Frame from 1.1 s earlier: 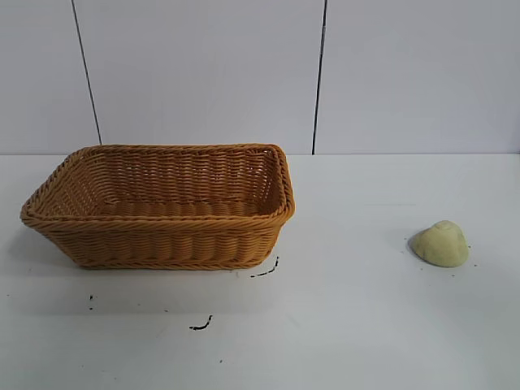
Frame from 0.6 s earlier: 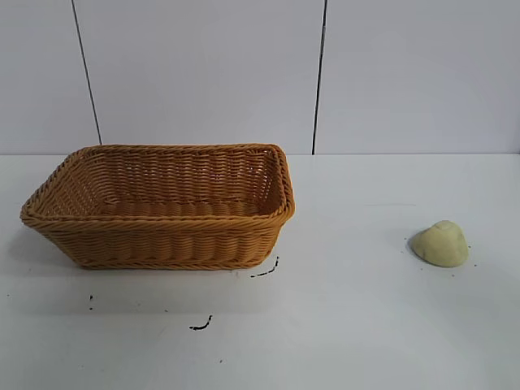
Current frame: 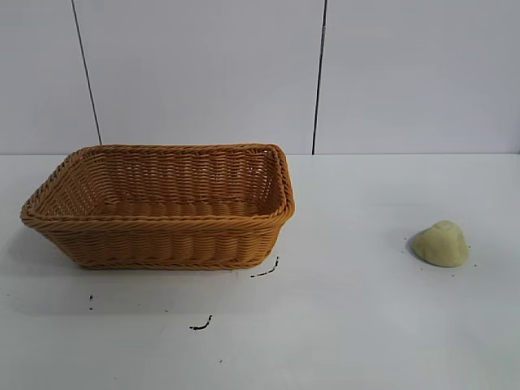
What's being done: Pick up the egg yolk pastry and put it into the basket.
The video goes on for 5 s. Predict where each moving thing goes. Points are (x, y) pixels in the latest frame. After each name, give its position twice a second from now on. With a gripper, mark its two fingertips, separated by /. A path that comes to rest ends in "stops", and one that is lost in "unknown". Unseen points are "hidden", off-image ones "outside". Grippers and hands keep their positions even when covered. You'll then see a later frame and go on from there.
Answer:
pale yellow egg yolk pastry: (440, 244) (440, 244) (440, 244) (440, 244) (440, 244) (441, 243) (445, 232) (448, 178) (405, 123) (299, 143) (193, 163)
black robot gripper: outside outside outside (427, 186)/(499, 184) (408, 230)/(475, 227) (414, 248)/(468, 243) (432, 241)/(463, 231) (437, 187)/(467, 173) (394, 132)/(425, 116) (289, 152)/(318, 137) (184, 171)/(211, 158)

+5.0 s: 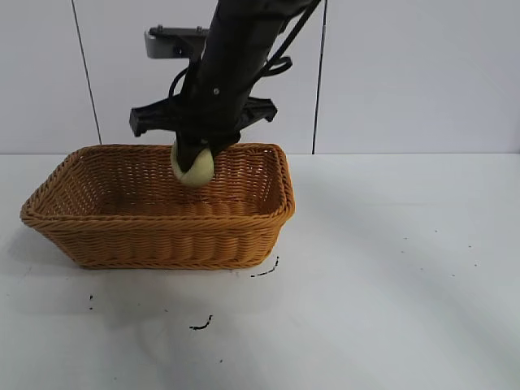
pale yellow egg yolk pastry: (193, 163) (189, 212) stops
black robot gripper: (184, 171)/(211, 158) (178, 212)/(211, 199) (169, 159)/(228, 147) (224, 106)/(286, 100) (353, 102)/(414, 102) (418, 113)/(483, 114) (424, 119)/(492, 119) outside outside outside outside

